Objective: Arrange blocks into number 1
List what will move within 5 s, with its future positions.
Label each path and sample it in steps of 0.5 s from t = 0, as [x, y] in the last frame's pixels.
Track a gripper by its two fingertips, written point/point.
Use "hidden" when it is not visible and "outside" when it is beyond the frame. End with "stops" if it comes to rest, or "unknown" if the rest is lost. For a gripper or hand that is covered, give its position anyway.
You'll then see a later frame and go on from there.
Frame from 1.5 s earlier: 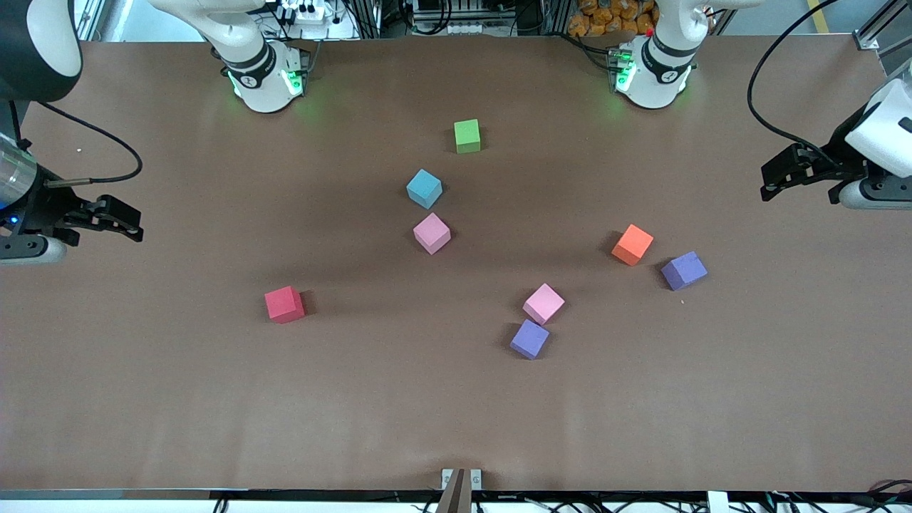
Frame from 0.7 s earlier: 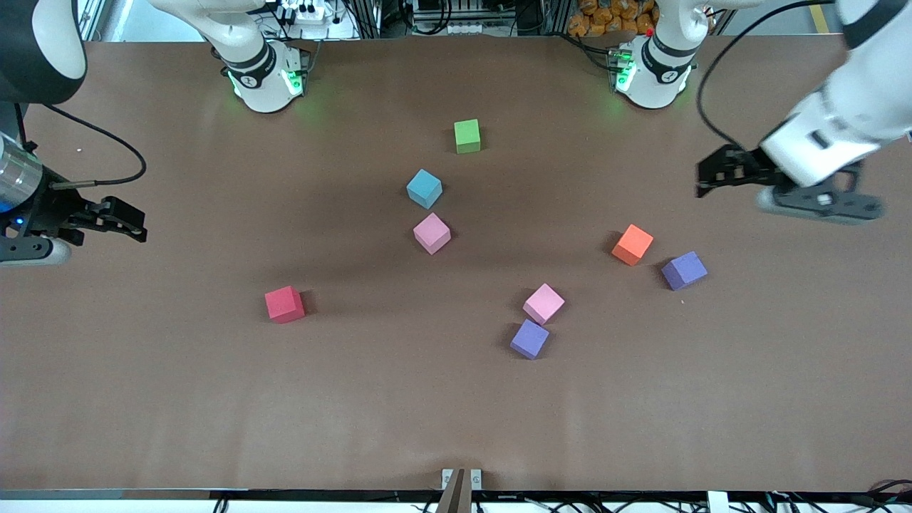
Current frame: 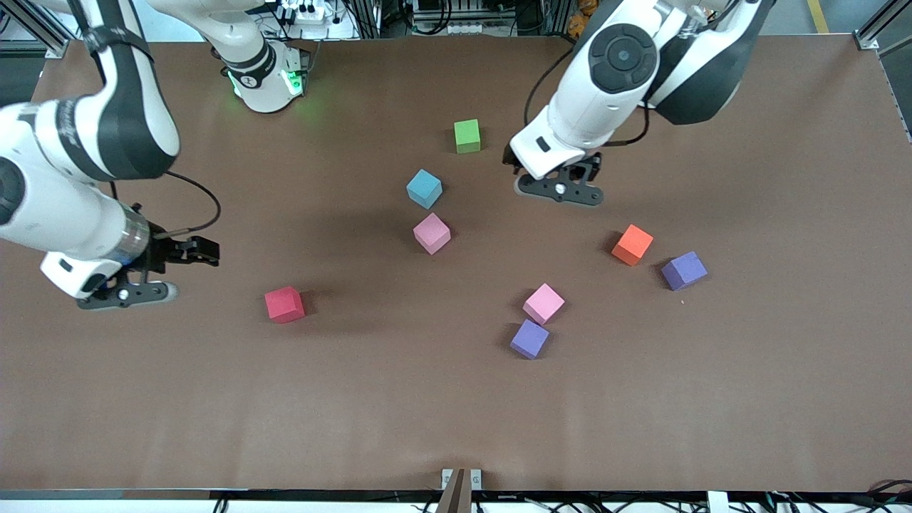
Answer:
red block: [285, 304] [285, 304] [285, 304] [285, 304] [285, 304] [285, 304] [284, 306] [284, 308] [276, 311] stops
robot's left gripper: [518, 172]/[566, 181] [466, 168]/[510, 175] [430, 149]/[469, 154] [442, 147]/[478, 152] [450, 144]/[484, 143] [445, 141]/[479, 138] [449, 137]/[482, 133] [448, 134]/[470, 132] [445, 132]/[466, 132] [447, 140]/[470, 139] [426, 145]/[462, 146]
robot's right gripper: [165, 268]/[214, 261] [219, 296]/[262, 289] [245, 311]/[284, 305] [258, 314]/[296, 305] [259, 318]/[296, 307] [265, 316]/[302, 304] [262, 313]/[297, 303] [270, 312]/[294, 304] [262, 317]/[287, 310] [257, 315]/[284, 312] [263, 310]/[290, 309]

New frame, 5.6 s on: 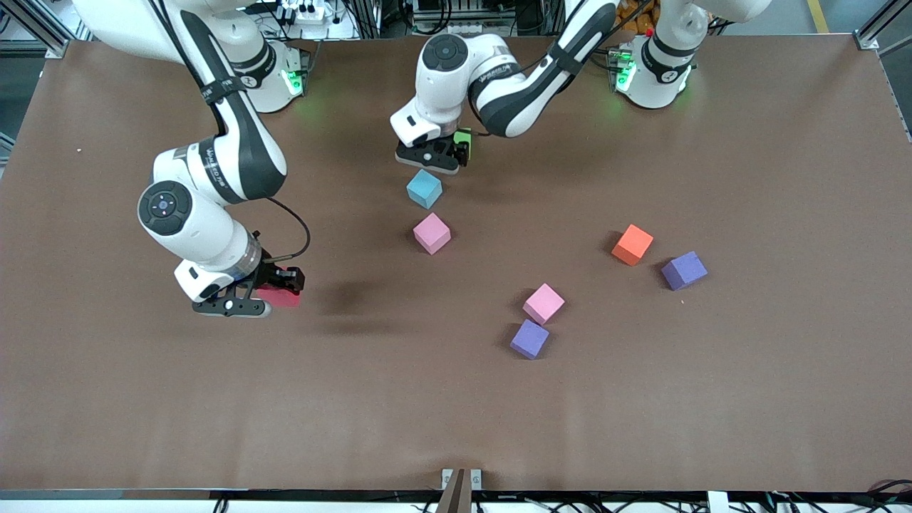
light blue block: [425, 188] [425, 188] [425, 188] [425, 188] [423, 189] [439, 197] [455, 196] [455, 183] [455, 175] stops
red block: [279, 291] [281, 289] [287, 285] [288, 285] [289, 285] [297, 283] [313, 275] [334, 261] [338, 246] [347, 232] [362, 223]
robot's left gripper: [412, 160]/[449, 168] [402, 181]/[437, 192] [402, 181]/[435, 195] [404, 178]/[435, 192] [410, 182]/[432, 192] [429, 198]/[450, 204] [444, 188]/[464, 189] [444, 180]/[463, 180] [444, 170]/[464, 170] [445, 168]/[468, 168] [438, 170]/[474, 170]
robot's right gripper: [269, 290]/[296, 291] [271, 288]/[298, 290] [279, 284]/[306, 288] [279, 284]/[306, 288] [280, 283]/[307, 287] [283, 282]/[309, 286] [302, 274]/[329, 276] [321, 258]/[349, 258] [324, 244]/[351, 243] [333, 231]/[360, 228] [349, 221]/[375, 218]

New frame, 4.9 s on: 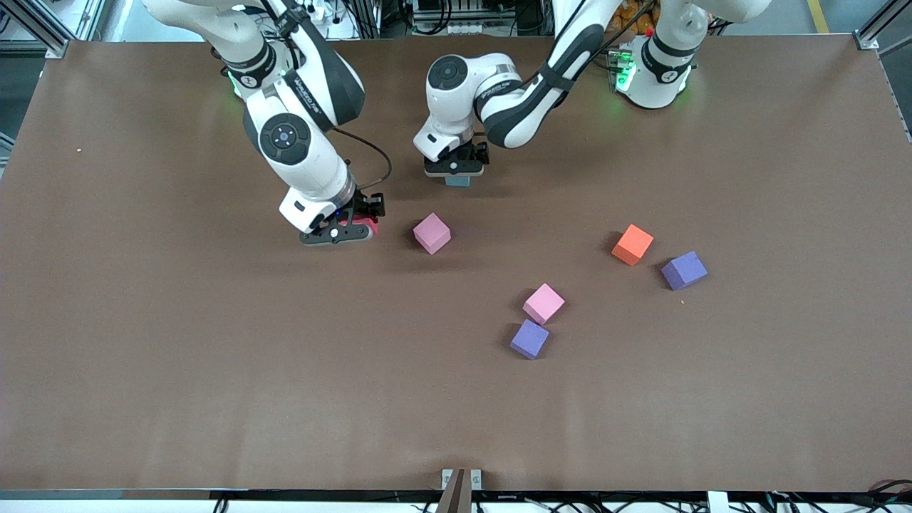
red block: [362, 224] [371, 215] [397, 200] [433, 194] [448, 193] [456, 188] stops
robot's left gripper: [439, 170]/[474, 169] [448, 185]/[486, 181] [496, 236]/[536, 226] [541, 269]/[578, 254] [532, 282]/[565, 263] [530, 303]/[561, 280] [529, 306]/[558, 283] [530, 305]/[559, 281] [530, 314]/[558, 290] stops
robot's right gripper: [348, 222]/[374, 219] [355, 218]/[381, 215] [384, 205]/[410, 203] [417, 194]/[441, 192] [433, 195]/[457, 194] [442, 188]/[466, 187] [447, 184]/[471, 184] [443, 184]/[478, 184] [426, 200]/[460, 212] [417, 218]/[446, 238] [416, 221]/[443, 242]

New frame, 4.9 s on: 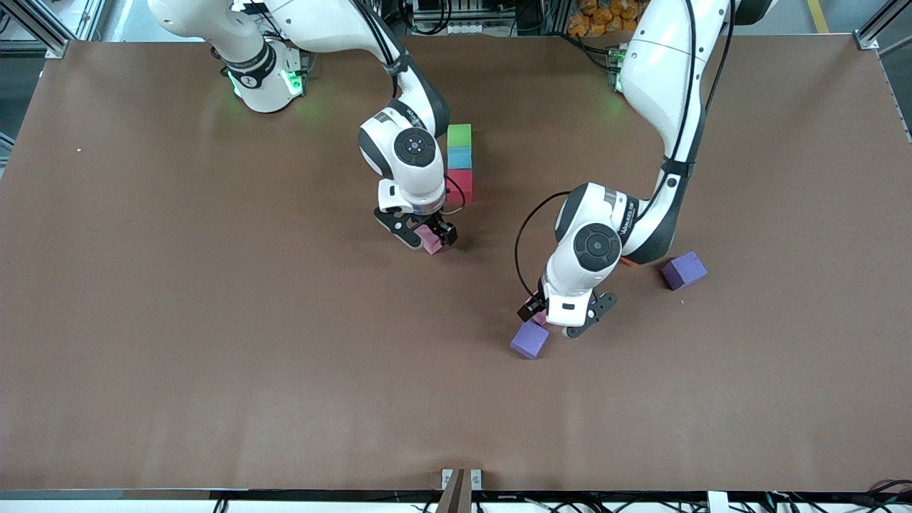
pink block: [430, 234] [434, 232] [452, 224] [455, 219] [459, 212] [459, 211] [459, 211] [459, 211] hidden hidden hidden
pink block: [544, 305] [544, 305] [544, 305] [544, 305] [551, 312] [557, 316] [538, 304] [487, 266] [469, 243] [463, 238] [460, 235]
robot's left gripper: [528, 314]/[556, 290] [528, 313]/[556, 289] [529, 311]/[554, 291] [532, 310]/[551, 294] [537, 319]/[557, 302] [546, 318]/[570, 304] [526, 301]/[551, 291] [469, 259]/[495, 255] [454, 241]/[479, 240] [449, 234]/[474, 234] [447, 231]/[471, 231]
robot's right gripper: [416, 220]/[443, 242] [424, 226]/[442, 237] [443, 217]/[464, 222] [443, 215]/[467, 216] [444, 207]/[476, 207] [422, 213]/[460, 215] [313, 235]/[358, 233] [217, 245]/[268, 241] [135, 240]/[192, 235] [82, 234]/[142, 230] [82, 234]/[142, 231]

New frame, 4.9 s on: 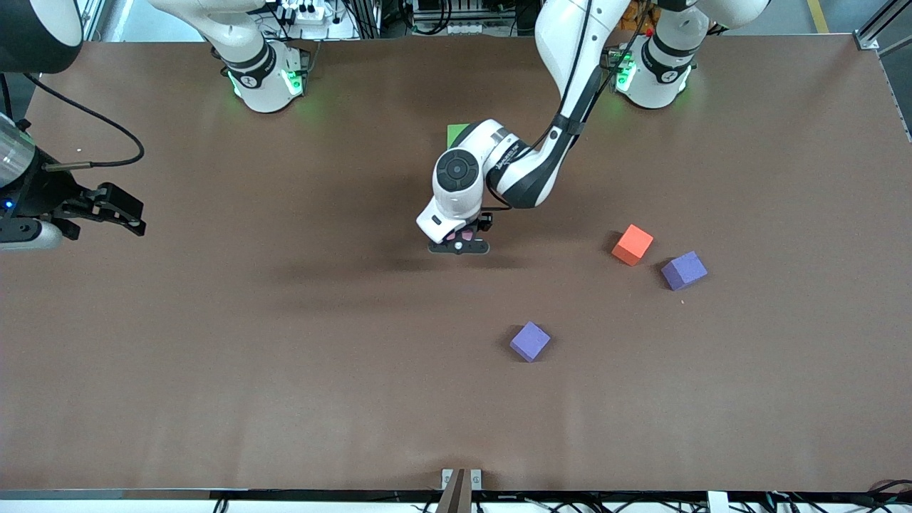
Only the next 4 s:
robot's left gripper: [447, 231]/[472, 231] [445, 232]/[471, 232] [434, 239]/[475, 240] [519, 241]/[569, 235] [661, 251]/[713, 239] [745, 223]/[800, 214] [750, 201]/[809, 195] [759, 195]/[819, 190] [761, 190]/[824, 189]

